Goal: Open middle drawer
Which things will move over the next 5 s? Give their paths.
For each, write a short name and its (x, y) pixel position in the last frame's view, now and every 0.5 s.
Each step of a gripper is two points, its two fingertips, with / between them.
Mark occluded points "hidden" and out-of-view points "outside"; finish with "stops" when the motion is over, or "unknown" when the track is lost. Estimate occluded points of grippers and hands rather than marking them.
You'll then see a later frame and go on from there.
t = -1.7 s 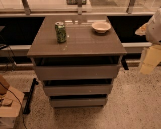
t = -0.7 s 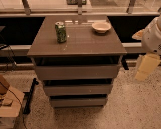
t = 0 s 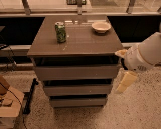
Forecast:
gripper: (117, 93)/(115, 54) (115, 95)/(113, 57) (109, 98)/(109, 62) (103, 100)/(107, 66) (100, 100)/(105, 67) (95, 97)/(104, 67) (91, 94)/(103, 68) (91, 97)/(103, 71) (91, 100)/(103, 76) (90, 102)/(103, 80) (88, 101)/(102, 82)

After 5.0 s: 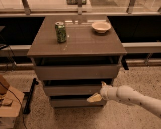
grey drawer: (78, 88) (78, 88) (78, 88) (78, 88) (78, 89) (78, 91) (78, 93) stops
gripper: (88, 101)/(102, 82) (88, 99)/(102, 82) (88, 98)/(102, 82) (88, 96)/(100, 82) (88, 95)/(99, 81) (91, 99)/(99, 86) (94, 102)/(99, 92) (96, 107)/(100, 94) (93, 111)/(98, 90) (92, 110)/(97, 88) (93, 108)/(96, 90)

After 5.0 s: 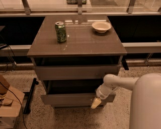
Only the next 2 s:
grey drawer: (78, 93) (78, 94) (78, 96) (78, 98) (78, 100)
gripper: (93, 108)/(96, 90) (94, 104)/(96, 94) (95, 106)/(96, 98) (95, 112)/(98, 101) (94, 123)/(100, 103)

